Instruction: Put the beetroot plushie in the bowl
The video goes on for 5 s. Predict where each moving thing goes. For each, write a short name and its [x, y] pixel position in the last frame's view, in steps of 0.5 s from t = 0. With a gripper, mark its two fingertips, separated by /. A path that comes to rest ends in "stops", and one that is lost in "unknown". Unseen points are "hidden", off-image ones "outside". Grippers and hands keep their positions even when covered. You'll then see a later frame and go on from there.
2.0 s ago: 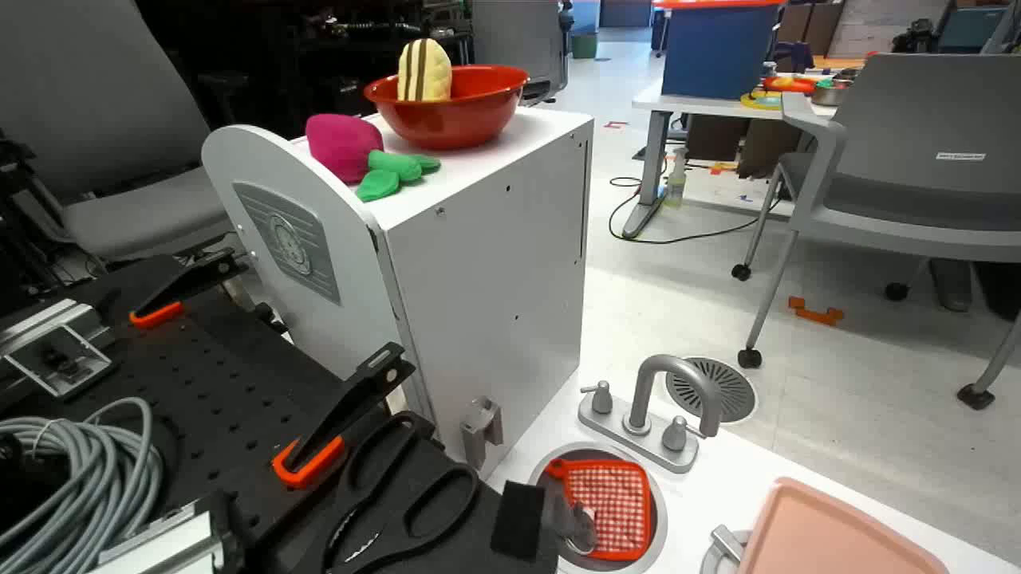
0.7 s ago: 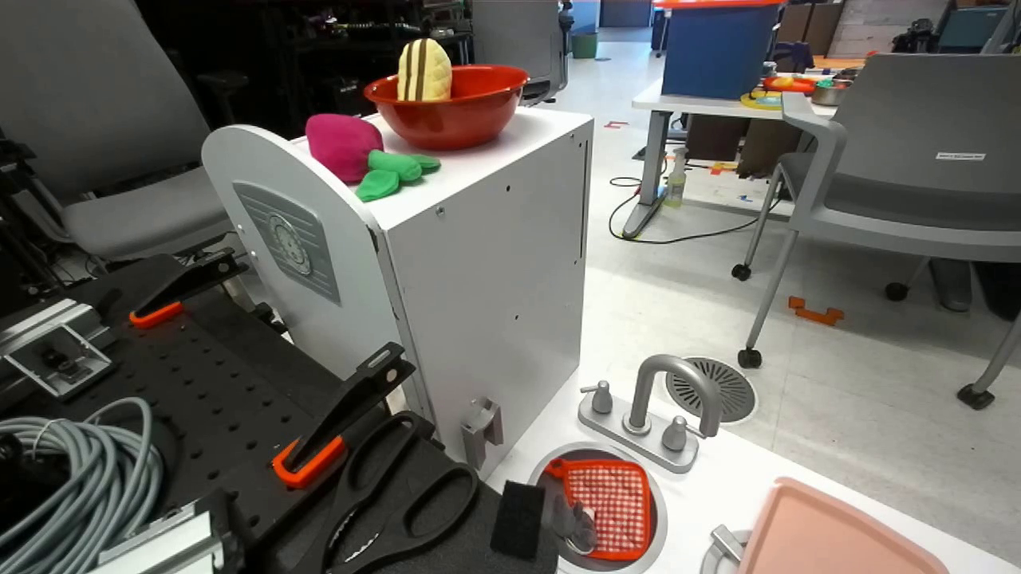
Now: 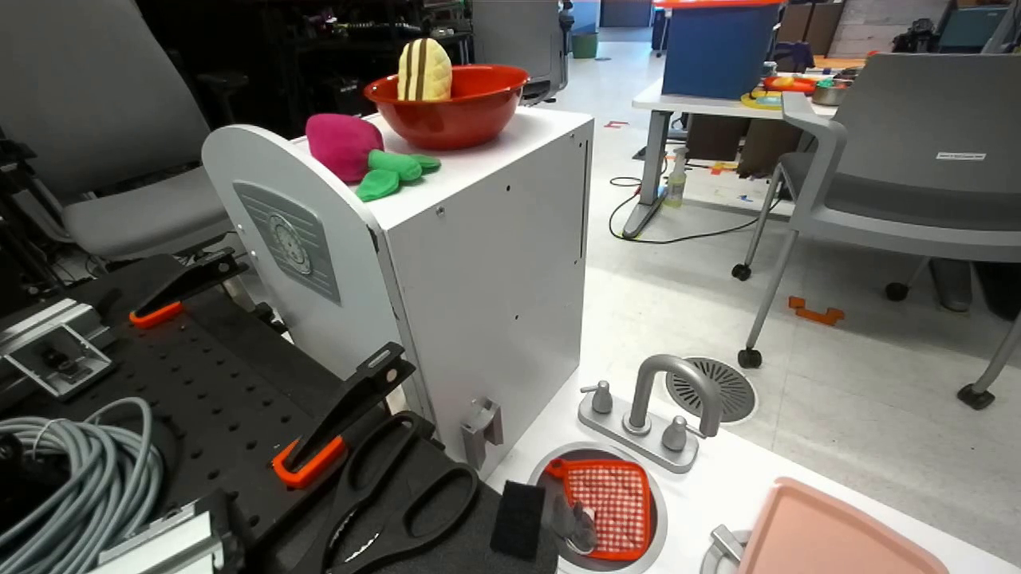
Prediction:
black robot gripper: outside outside outside outside outside outside [314, 69]/[282, 55] [321, 92]/[289, 74] [324, 96]/[292, 78] [337, 92]/[301, 75] [361, 75]/[319, 63]

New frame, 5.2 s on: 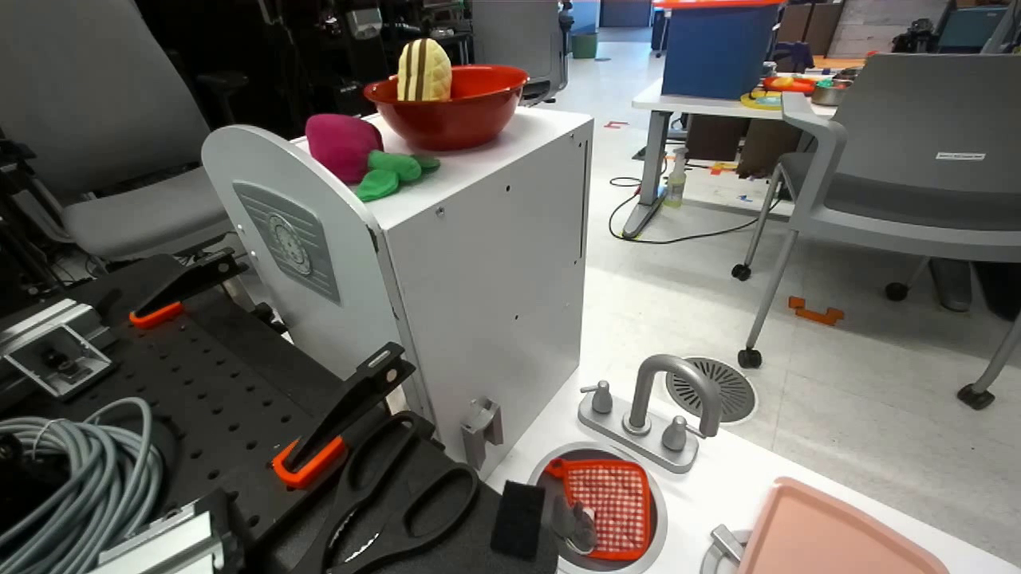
beetroot plushie: [361, 156] [361, 156] [361, 156] [361, 156] [360, 157] [357, 154] [353, 131] [356, 77] [358, 52] [378, 33] [409, 16]
black robot gripper: [370, 69]/[325, 57] [367, 97]/[324, 80] [358, 106]/[318, 86] [351, 127]/[313, 102] [346, 151]/[315, 124] [341, 158]/[323, 136] [337, 137]/[328, 123] [340, 85]/[332, 75] [340, 60]/[333, 52] outside outside

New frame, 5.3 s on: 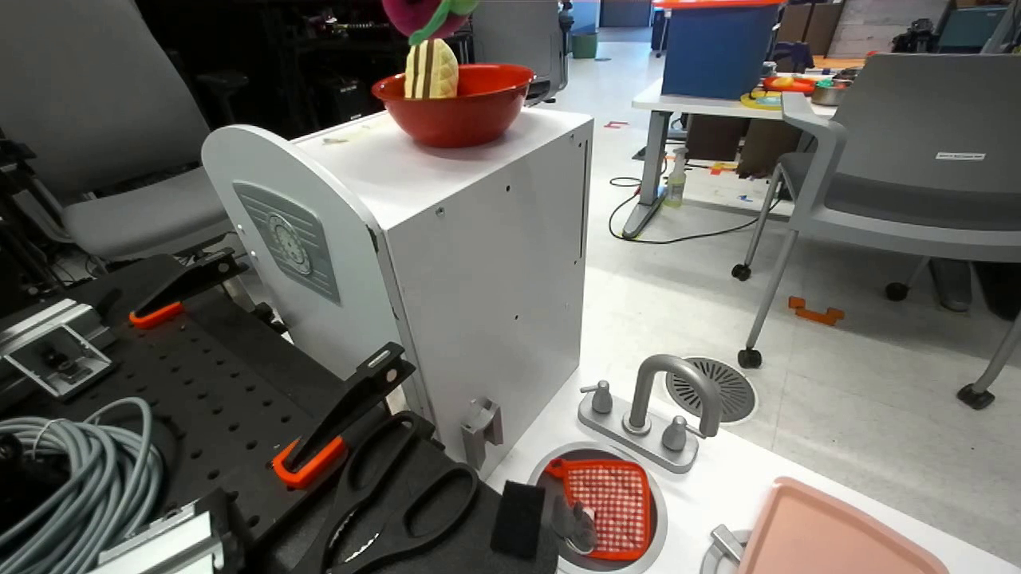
beetroot plushie: [429, 5] [463, 21] hidden hidden hidden [466, 68] [466, 83] stops

